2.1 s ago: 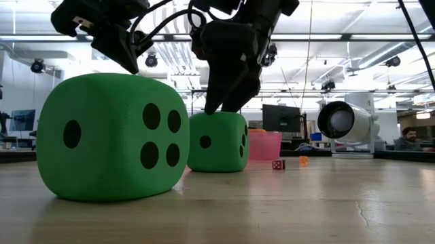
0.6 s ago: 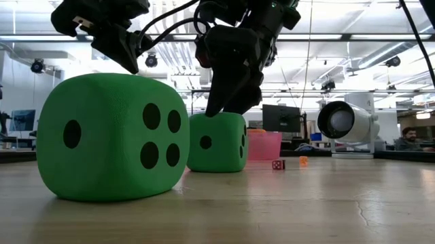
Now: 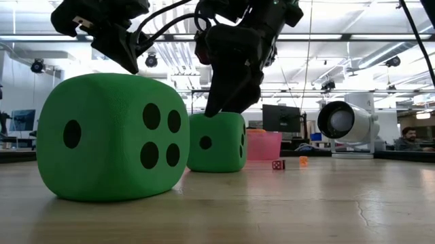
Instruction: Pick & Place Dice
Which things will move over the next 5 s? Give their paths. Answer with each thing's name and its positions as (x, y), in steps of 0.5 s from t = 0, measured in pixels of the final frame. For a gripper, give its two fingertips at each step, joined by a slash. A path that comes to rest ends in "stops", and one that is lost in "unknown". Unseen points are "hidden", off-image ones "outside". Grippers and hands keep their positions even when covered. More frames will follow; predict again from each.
robot's right gripper: (212, 120)/(221, 130) (212, 103)/(220, 114) (221, 103)/(228, 112) (224, 100)/(226, 108) (220, 96)/(224, 106) (219, 95)/(220, 104) (219, 95)/(220, 104) (219, 98)/(220, 106) (214, 113)/(219, 118) (207, 106)/(221, 116) (207, 108)/(222, 117)

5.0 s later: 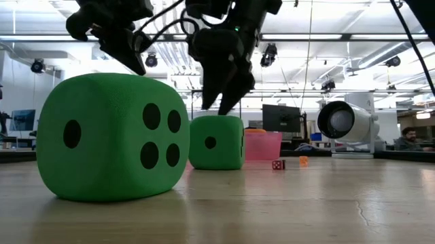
green foam die: (216, 142) (216, 142) (216, 142) (216, 142) (216, 142) (217, 142) (218, 142) (220, 142) (233, 120) (254, 94) (257, 107)
robot's right gripper: (207, 108)/(222, 117) (216, 114)/(227, 121) (214, 112)/(223, 120) (214, 114)/(222, 122) (215, 116)/(223, 123) (216, 126)/(223, 132) (217, 140)/(223, 143) (218, 140)/(223, 143) (236, 119)/(238, 122) (256, 90)/(254, 92) (259, 104)/(253, 108)

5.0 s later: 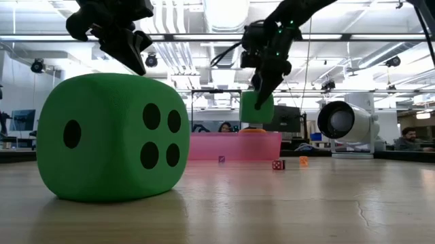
green foam die: (257, 107) (258, 118) (260, 125) stops
robot's right gripper: (259, 104)/(253, 108) (260, 115)/(255, 117) (263, 122)/(257, 125) (263, 122)/(258, 124) (259, 119)/(255, 124) (259, 119)/(254, 124) (263, 121)/(257, 124) (266, 125)/(262, 128) (264, 123)/(259, 125) stops

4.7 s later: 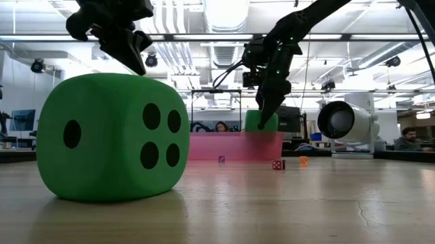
robot's left gripper: (144, 74)/(143, 74) (144, 74)/(143, 74) (144, 74)/(144, 74) (174, 51)/(174, 51) (191, 69)/(191, 69) (219, 90)/(219, 89) (245, 93)/(245, 92) (256, 103)/(256, 103) (256, 111)/(256, 111) (261, 103)/(262, 103) (261, 109)/(261, 109)

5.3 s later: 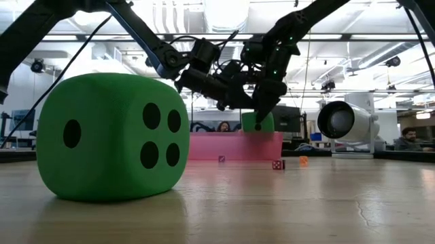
green foam die: (258, 127) (258, 125) (259, 127) (261, 138) (261, 138) (261, 138) (261, 138) (261, 138) (261, 138) (262, 139) (262, 144)
robot's left gripper: (261, 109)/(261, 109) (261, 109)/(261, 109) (259, 109)/(259, 109) (256, 117)/(256, 117) (243, 102)/(243, 102) (202, 73)/(202, 73) (174, 60)/(174, 59) stops
robot's right gripper: (255, 120)/(251, 121) (254, 115)/(252, 117) (254, 112)/(252, 115) (248, 93)/(245, 99) (254, 96)/(250, 102) (256, 98)/(251, 104) (247, 95)/(244, 100) (245, 94)/(246, 101) (247, 104)/(249, 113) (254, 115)/(257, 124) (257, 106)/(260, 116)

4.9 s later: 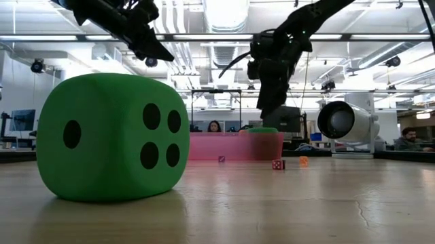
light blue foam die: hidden hidden hidden hidden hidden hidden (165, 143) (198, 143) (218, 142) stops
robot's left gripper: (173, 60)/(173, 60) (171, 63)/(171, 63) (164, 70)/(164, 69) (136, 87)/(136, 87) (86, 120)/(86, 120) (104, 132)/(104, 131) (133, 155)/(132, 155) (182, 146)/(182, 146) (188, 139)/(187, 139) (181, 136)/(181, 136) (198, 139)/(198, 139)
robot's right gripper: (258, 108)/(261, 119) (259, 84)/(258, 95) (268, 88)/(261, 98) (272, 89)/(263, 98) (272, 89)/(263, 98) (272, 89)/(263, 98) stops

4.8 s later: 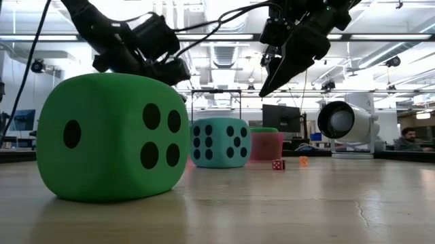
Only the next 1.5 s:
robot's left gripper: (189, 139)/(189, 139) (198, 136)/(197, 136) (166, 86)/(166, 86) (153, 71)/(153, 71)
robot's right gripper: (271, 88)/(261, 97) (270, 87)/(260, 96) (269, 87)/(260, 96) (264, 79)/(256, 91)

